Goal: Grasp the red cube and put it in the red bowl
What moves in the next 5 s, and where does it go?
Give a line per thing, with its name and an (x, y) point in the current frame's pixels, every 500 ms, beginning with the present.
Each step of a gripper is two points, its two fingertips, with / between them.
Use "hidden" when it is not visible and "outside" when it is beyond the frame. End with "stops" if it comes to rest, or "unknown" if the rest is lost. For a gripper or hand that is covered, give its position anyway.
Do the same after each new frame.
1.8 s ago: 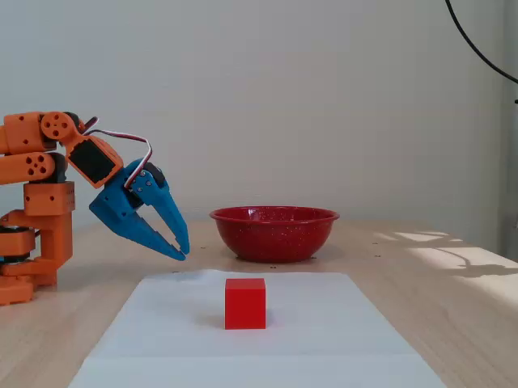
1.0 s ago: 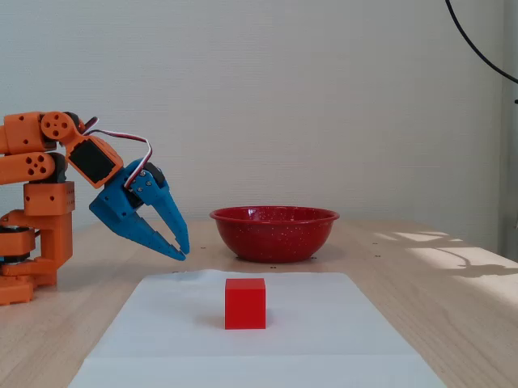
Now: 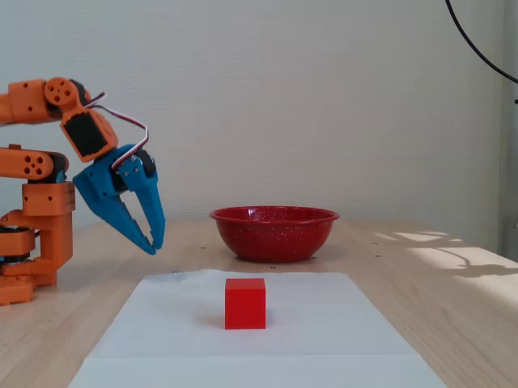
blue gripper: (154, 253)/(159, 247) (162, 236)/(168, 232) (170, 220)/(176, 216) (178, 203)/(185, 200) (186, 219)/(213, 219) (193, 234)/(240, 238) (201, 250)/(267, 257) (194, 273)/(294, 271) (193, 293)/(320, 281) (197, 321)/(323, 311) (198, 321)/(316, 315)

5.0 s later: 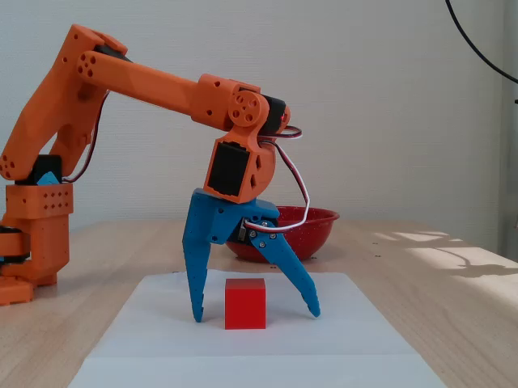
red cube: (245, 304) (245, 304) (231, 302) (248, 259) (265, 216) (282, 173) hidden hidden hidden hidden hidden
blue gripper: (198, 321)/(316, 315) (213, 314)/(290, 318) (205, 309)/(252, 318) (225, 268)/(268, 270) (246, 228)/(285, 223) (266, 188)/(301, 175) (260, 189)/(293, 178) (253, 190)/(285, 180) (243, 190)/(267, 185) (261, 141)/(266, 136) (251, 158)/(256, 152)

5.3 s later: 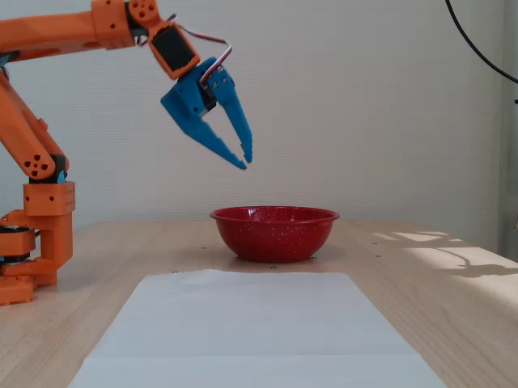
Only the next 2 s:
blue gripper: (244, 168)/(249, 162) (235, 210)/(237, 202) (229, 219)/(230, 211) (195, 250)/(198, 242) (184, 260)/(187, 254)

